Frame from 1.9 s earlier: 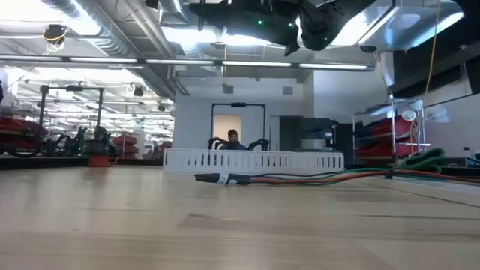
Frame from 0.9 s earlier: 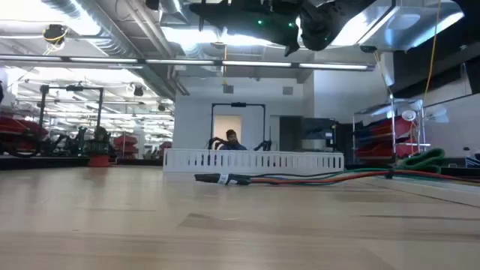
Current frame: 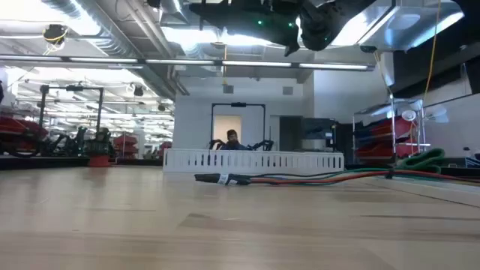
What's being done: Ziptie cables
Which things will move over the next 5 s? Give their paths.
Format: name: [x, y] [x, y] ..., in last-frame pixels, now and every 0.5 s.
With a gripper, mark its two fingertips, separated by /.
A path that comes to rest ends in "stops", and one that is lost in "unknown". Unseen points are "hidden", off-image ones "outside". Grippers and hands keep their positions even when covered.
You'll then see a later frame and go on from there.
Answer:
black zip tie: [203, 12] [203, 12] [204, 12] [203, 13] [202, 14] [201, 15] [199, 15] [181, 13] [162, 21] [144, 36] [150, 34]
right gripper: [188, 8]/[188, 5] [188, 8]/[188, 5] [188, 8]/[188, 5] [188, 8]/[188, 5] [188, 8]/[188, 5] [190, 6]/[190, 3] [193, 2]/[193, 0] [197, 38]/[197, 35] [207, 61]/[205, 56] [221, 76]/[217, 67] [225, 59]/[223, 40]

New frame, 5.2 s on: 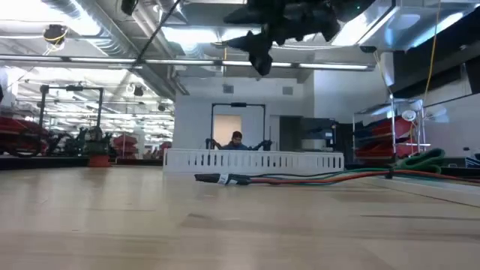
black zip tie: [158, 29] [166, 51] [168, 51] [173, 48] [183, 45] [193, 42] [193, 43] [196, 32] [196, 11] hidden [192, 2]
right gripper: [223, 43]/[223, 19] [216, 28]/[217, 1] [209, 44]/[210, 20] [210, 28]/[215, 0] [194, 41]/[196, 16] [179, 55]/[178, 33] [180, 76]/[179, 55] [178, 62]/[178, 59] [179, 43]/[179, 40] outside outside

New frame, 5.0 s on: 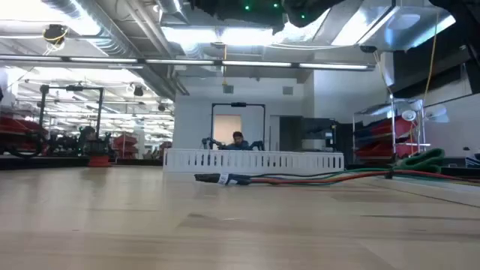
black zip tie: [192, 2] [191, 2] [190, 3] [190, 3] [189, 4] [188, 4] [188, 2] [187, 2] [187, 4] [182, 5] [178, 5]

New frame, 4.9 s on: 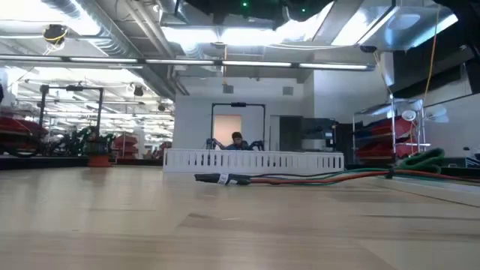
black zip tie: [178, 5] [177, 5] [177, 5] [179, 5] [185, 6] [185, 6] [178, 7] [181, 8] [181, 12] stops

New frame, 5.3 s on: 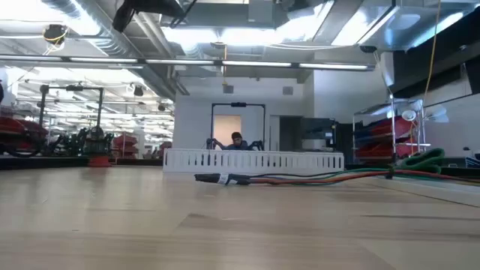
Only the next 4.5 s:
black zip tie: [182, 15] [182, 11] [182, 7] [182, 3] hidden hidden hidden hidden hidden hidden
multicolored cable bundle: [345, 178] [345, 178] [345, 178] [345, 178] [340, 153] [336, 128] [329, 117] [317, 119] [316, 119] [315, 122]
left gripper: [182, 17]/[185, 14] outside outside outside outside outside outside outside [246, 7]/[248, 3] [259, 10]/[261, 6]
right gripper: outside outside outside [237, 184]/[231, 179] outside outside outside outside [256, 12]/[253, 8] [258, 21]/[257, 16]

